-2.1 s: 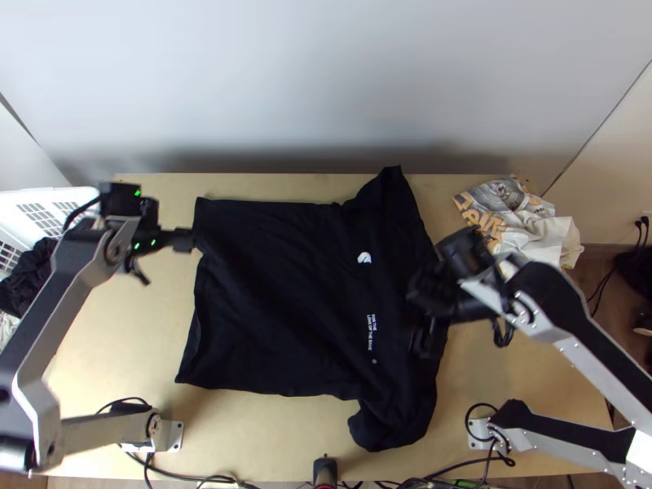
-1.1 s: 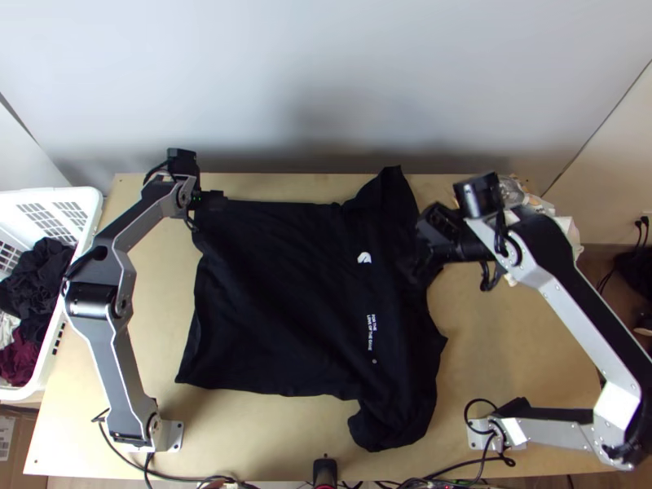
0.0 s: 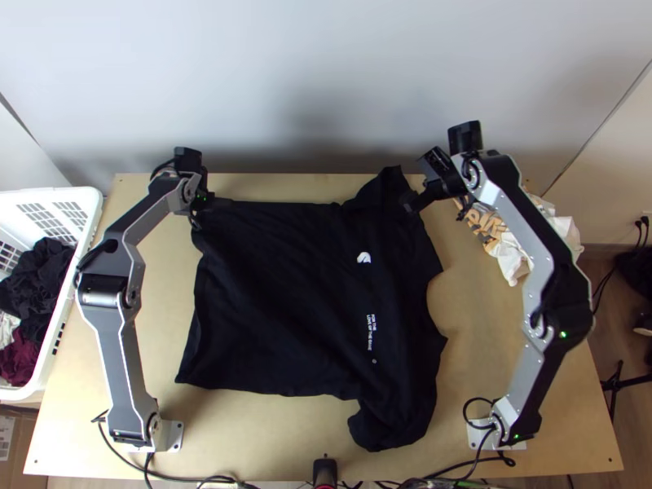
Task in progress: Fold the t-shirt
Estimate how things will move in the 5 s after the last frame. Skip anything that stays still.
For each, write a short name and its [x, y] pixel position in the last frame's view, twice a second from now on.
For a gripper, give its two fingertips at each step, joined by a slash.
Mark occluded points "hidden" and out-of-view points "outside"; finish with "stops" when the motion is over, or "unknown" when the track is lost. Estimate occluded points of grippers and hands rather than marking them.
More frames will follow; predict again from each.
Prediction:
robot's left gripper: [205, 204]/[205, 204] [199, 199]/[199, 199] [199, 200]/[199, 200] [199, 202]/[199, 202] [199, 201]/[199, 201] [199, 201]/[199, 201] [198, 195]/[198, 195] [186, 186]/[186, 186] [181, 193]/[181, 193] [188, 215]/[188, 215] [172, 216]/[172, 216]
robot's right gripper: [398, 201]/[424, 183] [384, 198]/[409, 181] [367, 205]/[390, 188] [359, 209]/[382, 194] [361, 210]/[381, 197] [367, 205]/[368, 204] [373, 189]/[373, 189] [389, 183]/[389, 183] [402, 199]/[402, 199] [401, 229]/[401, 229] [396, 251]/[397, 251]

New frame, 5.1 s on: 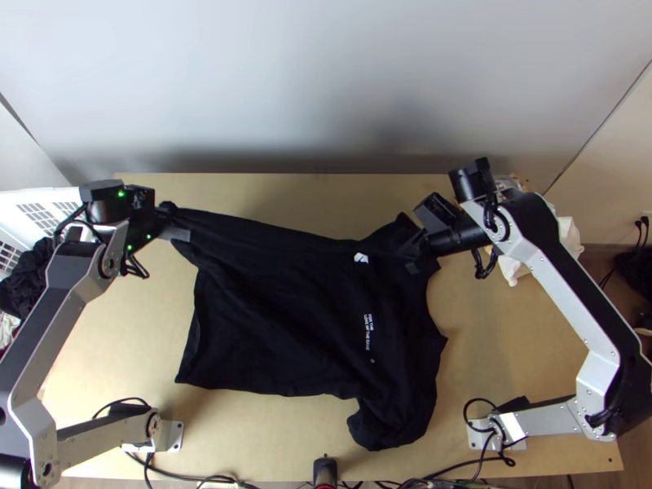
black t-shirt: [319, 313] [318, 309] [317, 306] [319, 308] [321, 316] [323, 324] [323, 326] stops
robot's left gripper: [169, 211]/[169, 211] [173, 195]/[173, 195] [184, 171]/[184, 171] [198, 196]/[198, 196] [194, 217]/[194, 217] [188, 240]/[188, 240] [189, 265]/[189, 265] [185, 292]/[185, 292] [183, 302]/[196, 307] [161, 319]/[193, 332] [155, 331]/[188, 344]
robot's right gripper: [396, 253]/[397, 252] [395, 256]/[395, 256] [396, 225]/[396, 225] [395, 227]/[395, 226] [399, 246]/[399, 246] [395, 268]/[395, 268] [394, 297]/[394, 297] [396, 323]/[396, 323] [389, 332]/[401, 315] [396, 318]/[416, 291] [398, 314]/[420, 287]

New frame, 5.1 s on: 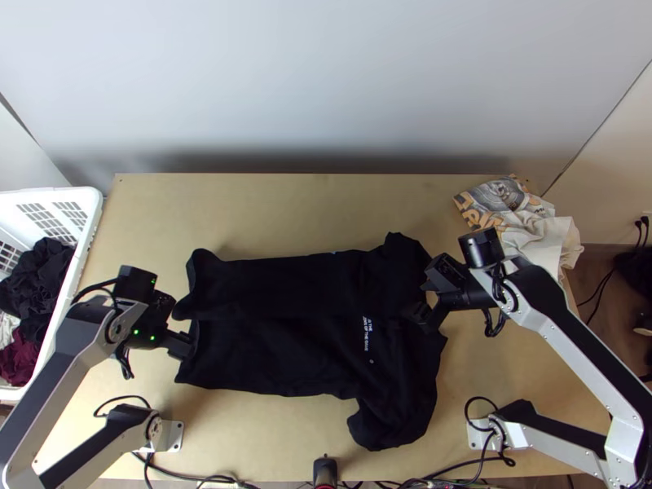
robot's left gripper: [156, 334]/[188, 348] [168, 363]/[197, 380] [176, 369]/[198, 381] [191, 379]/[191, 379] [185, 376]/[185, 376] [181, 374]/[181, 374] [181, 375]/[181, 375] [181, 372]/[181, 372] [180, 371]/[180, 371] [180, 370]/[180, 370] [178, 366]/[178, 366]
robot's right gripper: [399, 314]/[421, 287] [403, 315]/[424, 286] [406, 346]/[424, 310] [411, 370]/[424, 328] [413, 382]/[424, 340] [410, 392]/[419, 349] [402, 429]/[397, 382] [389, 455]/[374, 408] [367, 456]/[352, 415] [359, 429]/[357, 424] [351, 388]/[351, 387]

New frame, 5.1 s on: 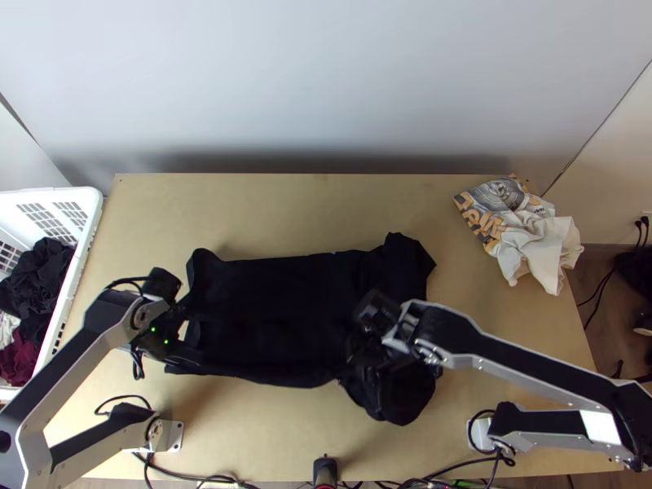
black t-shirt: [320, 321] [320, 311] [320, 301] [320, 296] [320, 291] [320, 283] stops
robot's left gripper: [177, 363]/[177, 363] [175, 337]/[175, 337] [172, 307]/[172, 307] [171, 288]/[171, 288] [177, 270]/[177, 270] [185, 255]/[185, 255] [196, 253]/[196, 253] [185, 245]/[211, 254] [183, 246]/[212, 256] [198, 256]/[226, 265] [203, 265]/[230, 275]
robot's right gripper: [353, 378]/[353, 378] [369, 335]/[369, 335] [380, 300]/[380, 300] [393, 275]/[393, 275] [396, 260]/[396, 260] [396, 238]/[396, 238] [400, 245]/[400, 244] [397, 246]/[411, 223] [380, 236]/[397, 208] [353, 290]/[364, 260] [375, 298]/[387, 271]

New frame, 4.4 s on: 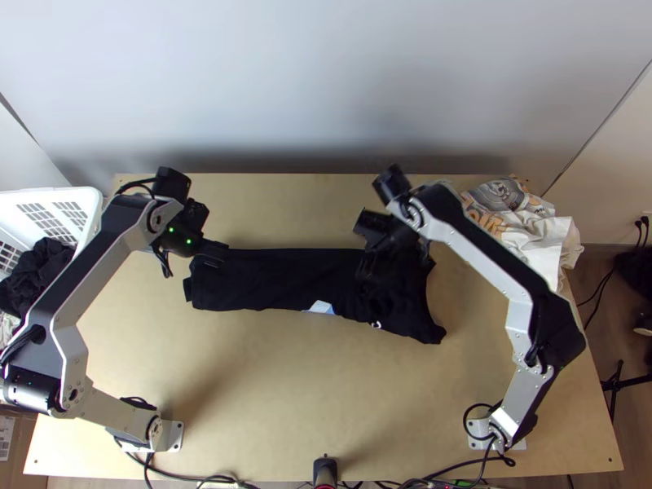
black t-shirt: [323, 283] [323, 283] [323, 283] [323, 283] [323, 283] [323, 283] [323, 283] [323, 283] [323, 281] [324, 276] [332, 272]
robot's left gripper: [196, 254]/[224, 263] [203, 264]/[230, 273] [203, 268]/[229, 277] [196, 271]/[223, 280] [187, 272]/[215, 281] [175, 275]/[204, 282] [189, 280]/[213, 285] [197, 287]/[214, 290] [205, 276]/[208, 276] [213, 243]/[215, 244] [238, 226]/[240, 226]
robot's right gripper: [353, 282]/[365, 251] [368, 302]/[380, 275] [409, 282]/[424, 257] [438, 268]/[457, 246] [455, 256]/[479, 234] [439, 257]/[463, 231] [418, 269]/[439, 237] [392, 291]/[408, 255] [375, 300]/[389, 269] [370, 311]/[384, 283] [370, 318]/[384, 293]

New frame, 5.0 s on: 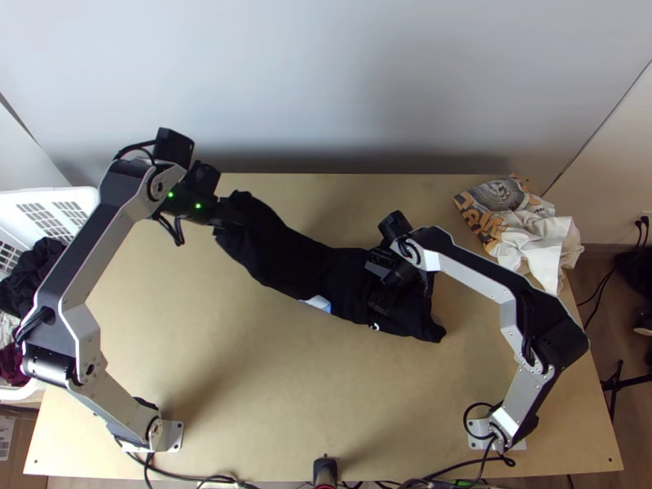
black t-shirt: [332, 272] [348, 275] [360, 277] [370, 280] [379, 284] [384, 285] [386, 285] [388, 285] stops
robot's left gripper: [238, 226]/[240, 226] [279, 226]/[281, 227] [306, 232]/[308, 233] [342, 236]/[344, 237] [393, 257]/[395, 258] [406, 278]/[408, 280] [402, 275]/[420, 291] [330, 232]/[352, 245] [271, 237]/[295, 246] [248, 241]/[272, 248] [242, 251]/[267, 258]
robot's right gripper: [370, 318]/[384, 293] [368, 311]/[384, 286] [384, 292]/[402, 263] [435, 254]/[463, 228] [467, 253]/[502, 232] [476, 257]/[513, 237] [472, 265]/[508, 245] [436, 274]/[465, 248] [368, 270]/[387, 241] [393, 307]/[411, 279] [403, 313]/[423, 285]

